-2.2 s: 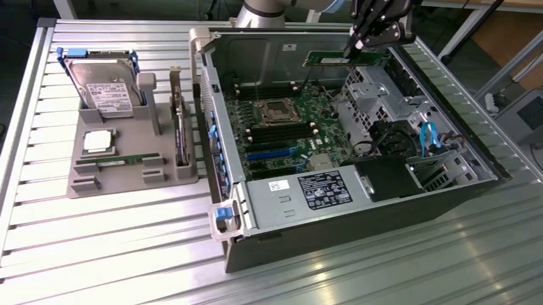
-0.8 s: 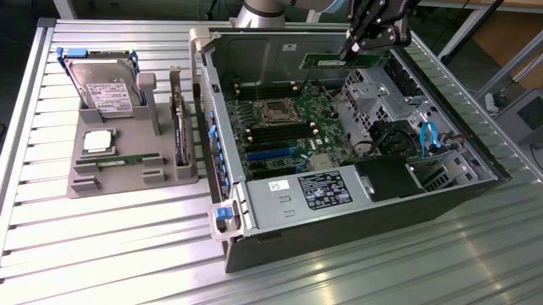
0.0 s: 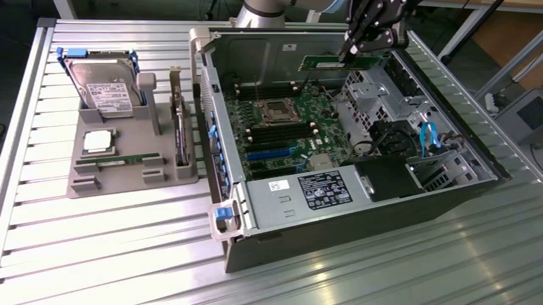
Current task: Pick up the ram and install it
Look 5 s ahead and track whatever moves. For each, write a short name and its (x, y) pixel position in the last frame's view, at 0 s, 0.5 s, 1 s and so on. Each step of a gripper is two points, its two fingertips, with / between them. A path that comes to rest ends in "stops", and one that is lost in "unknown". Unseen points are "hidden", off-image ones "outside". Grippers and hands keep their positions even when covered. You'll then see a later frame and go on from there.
green RAM stick: (339, 63) (338, 65) (336, 67) (335, 69) (334, 72) (334, 74) (332, 76) (331, 79) (330, 81) (329, 83) (328, 85)
gripper: (343, 57)/(343, 58) (342, 59)/(342, 60) (341, 61)/(341, 62) (340, 63)/(340, 64) (339, 65)/(339, 66) (338, 67)/(338, 68) (337, 70)/(337, 71) (335, 72)/(336, 73) (335, 74)/(335, 75) (334, 77)/(334, 78) (333, 78)/(333, 80)

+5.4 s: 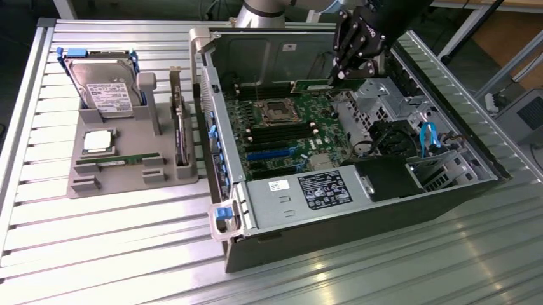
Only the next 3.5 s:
green RAM stick: (327, 86) (326, 88) (325, 90) (324, 92) (323, 94) (322, 96) stops
gripper: (332, 80)/(332, 81) (331, 82)/(331, 83) (330, 84)/(330, 85) (329, 87)/(329, 88) (328, 89)/(328, 90) (327, 91)/(327, 92) stops

